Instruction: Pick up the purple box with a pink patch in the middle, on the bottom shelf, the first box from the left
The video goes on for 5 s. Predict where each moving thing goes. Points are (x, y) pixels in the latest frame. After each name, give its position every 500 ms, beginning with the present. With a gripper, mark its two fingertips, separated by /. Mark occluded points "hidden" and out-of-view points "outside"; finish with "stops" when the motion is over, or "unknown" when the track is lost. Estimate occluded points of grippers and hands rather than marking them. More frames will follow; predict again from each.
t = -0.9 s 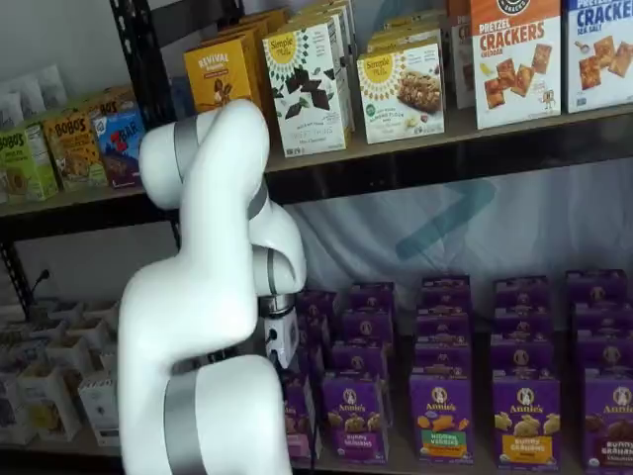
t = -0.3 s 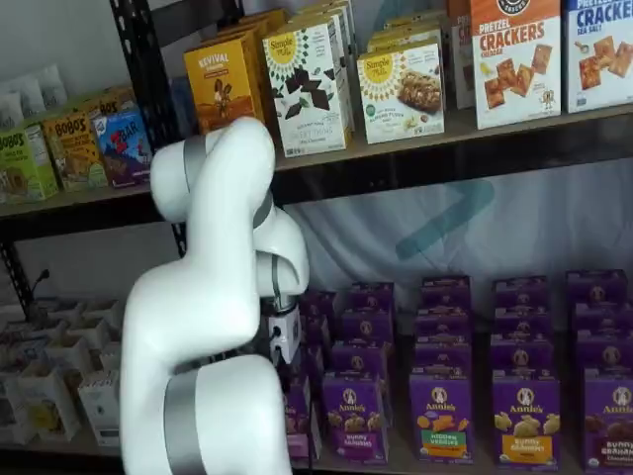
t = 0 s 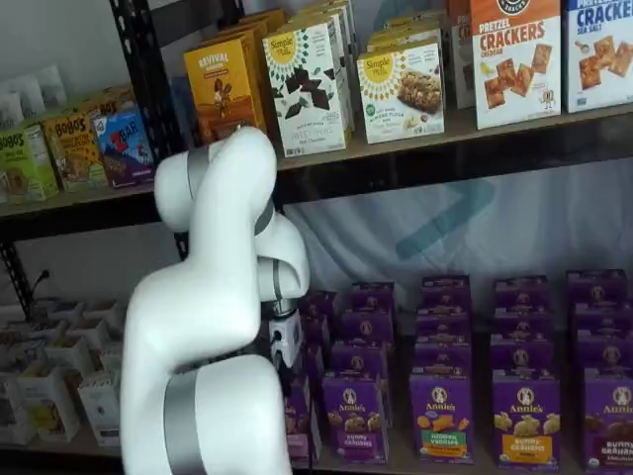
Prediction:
gripper: (287, 392)/(297, 365) (288, 399)/(298, 372) (287, 408)/(298, 380) (287, 411)/(296, 387) (288, 410)/(296, 388) (288, 407)/(295, 391) (289, 406)/(293, 393) (288, 406)/(293, 394) (290, 405)/(294, 394) (289, 405)/(293, 394) (284, 404)/(288, 393)

